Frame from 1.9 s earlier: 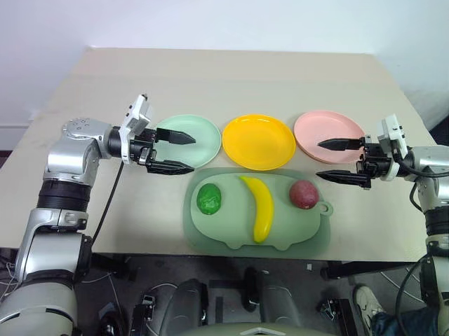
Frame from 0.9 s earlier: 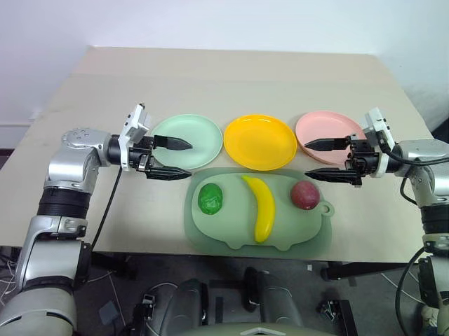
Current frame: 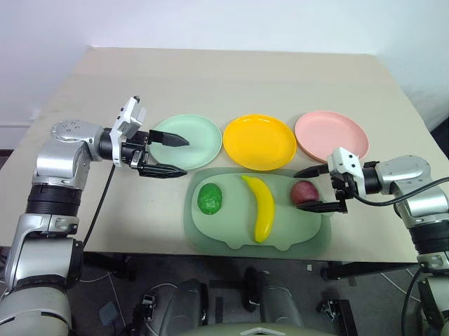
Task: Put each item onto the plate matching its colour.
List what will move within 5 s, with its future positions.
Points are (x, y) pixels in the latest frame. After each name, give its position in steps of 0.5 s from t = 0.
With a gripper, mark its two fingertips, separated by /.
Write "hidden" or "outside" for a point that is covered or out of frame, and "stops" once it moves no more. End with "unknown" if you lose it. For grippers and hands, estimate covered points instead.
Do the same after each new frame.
dark red round fruit: (304, 195) (306, 150) (320, 123) (325, 128) (330, 133) (332, 136) stops
yellow banana: (261, 207) (261, 207) (261, 207) (261, 207) (261, 207) (261, 207) (261, 207) (261, 207) (261, 207) (260, 207) (258, 198)
right gripper: (293, 176)/(296, 207) (300, 137)/(296, 163) (314, 111)/(301, 129) (316, 106)/(298, 121) (317, 102)/(295, 114) (300, 124)/(279, 138) (281, 150)/(262, 167) (270, 173)/(249, 188) (264, 184)/(246, 197) (260, 190)/(247, 201) (258, 185)/(246, 194)

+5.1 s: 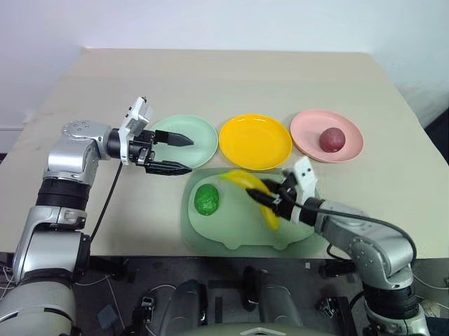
yellow banana: (257, 193) (270, 152) (262, 144) (253, 138) (254, 138) (254, 139) (254, 138) stops
green lime: (206, 200) (206, 200) (206, 200) (206, 200) (206, 200) (206, 200) (207, 200) (212, 205) (204, 194) (188, 169) (172, 144)
left gripper: (194, 143)/(192, 170) (194, 141)/(193, 168) (192, 144)/(191, 171) (191, 144)/(190, 170) (193, 153)/(194, 179) (195, 163)/(198, 189) (201, 179)/(206, 208) (211, 187)/(215, 217) (203, 178)/(209, 204) (184, 155)/(195, 177) (165, 133)/(181, 150)
right gripper: (257, 181)/(246, 190) (275, 141)/(263, 148) (269, 130)/(254, 139) (278, 116)/(256, 127) (288, 135)/(276, 155) (298, 154)/(297, 183) (301, 154)/(301, 185) (299, 149)/(299, 181) (300, 147)/(302, 181) (302, 148)/(306, 182) (304, 148)/(309, 184)

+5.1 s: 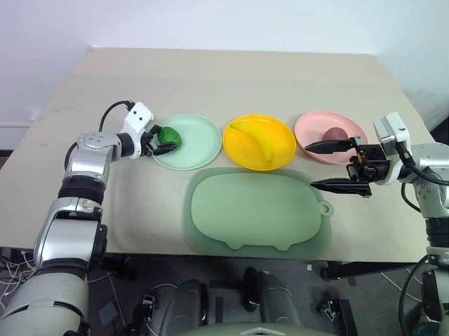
green lime: (168, 139) (159, 112) (152, 93) (175, 130) (180, 135) (185, 132) (187, 127) (184, 128) (187, 136) (189, 131) (191, 127)
left gripper: (161, 128)/(178, 145) (149, 100)/(170, 120) (142, 82)/(165, 104) (167, 121)/(186, 139) (172, 126)/(191, 142) (176, 125)/(196, 138) (177, 122)/(198, 132) (174, 123)/(196, 132) (177, 130)/(199, 140) (179, 125)/(202, 137) (181, 120)/(205, 135)

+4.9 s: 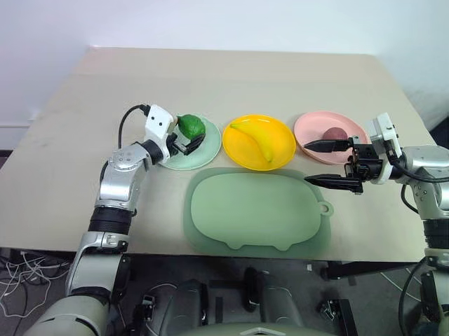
green lime: (192, 127) (191, 126) (191, 125) (189, 121) (188, 116) (188, 117) (187, 117) (188, 129) (189, 130) (191, 129) (187, 127)
left gripper: (181, 120)/(205, 135) (180, 119)/(204, 134) (179, 117)/(204, 133) (178, 111)/(203, 129) (176, 106)/(202, 124) (177, 108)/(202, 125) (175, 109)/(201, 123) (176, 121)/(201, 134) (177, 123)/(202, 135) (180, 123)/(204, 133) (176, 121)/(201, 133)

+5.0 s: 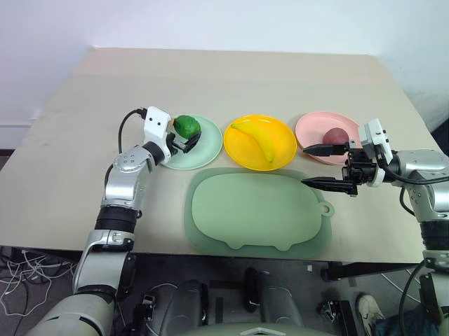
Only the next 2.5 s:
green lime: (187, 127) (196, 136) (187, 123) (180, 120) stops
left gripper: (176, 121)/(201, 133) (178, 136)/(201, 147) (169, 111)/(194, 125) (170, 101)/(195, 115) (197, 114)/(212, 137) (209, 125)/(217, 154)
right gripper: (302, 150)/(300, 181) (302, 150)/(301, 181) (302, 150)/(300, 181) (303, 148)/(301, 179) (316, 145)/(314, 175) (321, 144)/(319, 174)

